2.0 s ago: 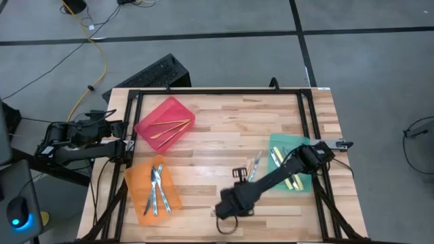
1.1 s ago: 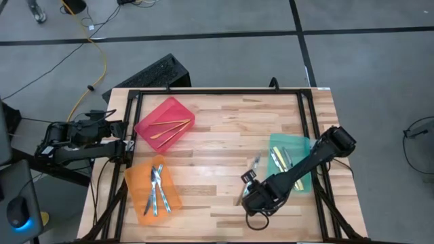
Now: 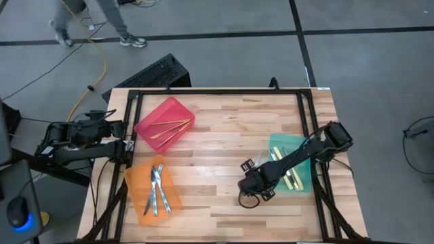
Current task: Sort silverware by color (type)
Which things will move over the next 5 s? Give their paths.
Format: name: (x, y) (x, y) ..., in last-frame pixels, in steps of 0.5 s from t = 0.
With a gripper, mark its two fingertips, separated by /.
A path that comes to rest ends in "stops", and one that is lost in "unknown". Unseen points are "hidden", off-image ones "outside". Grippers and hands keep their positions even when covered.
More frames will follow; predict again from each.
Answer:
metal knife with blue patterned handle: (255, 171) (257, 173) (258, 179) (241, 183) (219, 186) (199, 187) (188, 193) (177, 201) (174, 204) (164, 204) (156, 197)
wooden knife: (246, 184) (247, 183) (241, 176) stops
robot's right gripper: (255, 185)/(250, 178) (254, 182)/(252, 178) (252, 184)/(252, 183) (234, 187)/(234, 186) (213, 189)/(213, 188) (195, 184)/(195, 183) (185, 188)/(186, 186) (169, 202)/(169, 200) (170, 207)/(169, 206) (161, 205)/(161, 203) (148, 202)/(147, 200)

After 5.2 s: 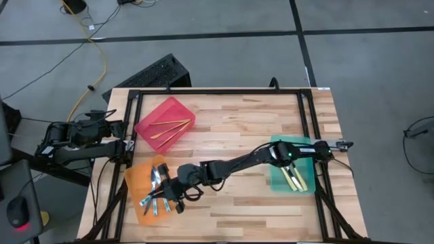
robot's right gripper: (150, 198)/(150, 197) (155, 206)/(154, 205) (160, 206)/(159, 205) (160, 203)/(158, 202) (159, 202)/(157, 201) (155, 204)/(154, 203) (155, 202)/(154, 201) (157, 198)/(155, 195) (157, 197)/(153, 192) (157, 191)/(155, 184) (200, 174)/(199, 167)

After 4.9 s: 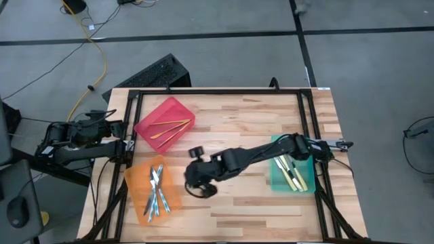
wooden knife: (240, 175) (240, 175) (240, 175) (241, 173) (244, 168) (246, 164) stops
robot's right gripper: (190, 177)/(188, 171) (229, 166)/(228, 160) (248, 177)/(248, 170) (244, 179)/(245, 171) (242, 183)/(243, 172) (244, 187)/(245, 176) (242, 181)/(242, 181) (241, 173)/(242, 172) (255, 161)/(258, 156) (249, 165)/(255, 158) (248, 168)/(254, 163)

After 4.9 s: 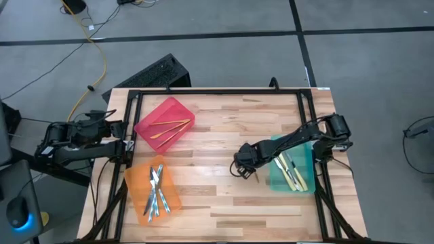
wooden knife: (249, 165) (247, 166) (244, 167) (241, 168) (241, 169) (234, 170) (226, 171) (217, 173) stops
robot's right gripper: (248, 169)/(254, 163) (251, 166)/(252, 165) (235, 170)/(235, 170) (226, 167)/(227, 166) (238, 171)/(242, 164) (245, 174)/(247, 172) (235, 172)/(235, 172) (222, 170)/(223, 168) (224, 178)/(228, 171) stops

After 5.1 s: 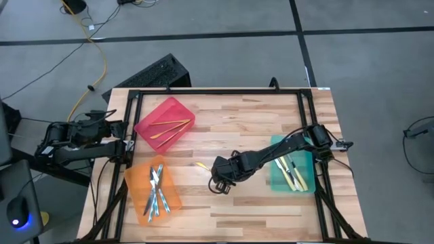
wooden knife: (216, 174) (216, 174) (216, 174) (216, 174) (216, 174) (215, 173) (214, 171) (212, 170) (199, 166) (186, 162) (180, 146)
robot's right gripper: (222, 177)/(225, 170) (218, 172)/(221, 165) (209, 183)/(211, 176) (209, 186)/(211, 177) (216, 179)/(218, 171) (223, 179)/(225, 173) (226, 176)/(227, 175) (222, 176)/(222, 175) (213, 174)/(213, 173) (198, 168)/(198, 167) (190, 154)/(191, 153)

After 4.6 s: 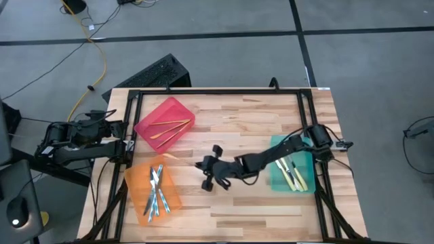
wooden knife: (184, 161) (179, 142) (175, 125) (173, 122) (170, 121) (171, 121) (170, 123) stops
robot's right gripper: (196, 166)/(196, 165) (190, 150)/(190, 149) (189, 127)/(189, 126) (183, 125)/(183, 124) (179, 121)/(179, 120) (180, 123)/(180, 121) (179, 123)/(179, 119) (174, 118)/(175, 110) (186, 115)/(187, 106) (210, 125)/(210, 115) (237, 127)/(236, 116)

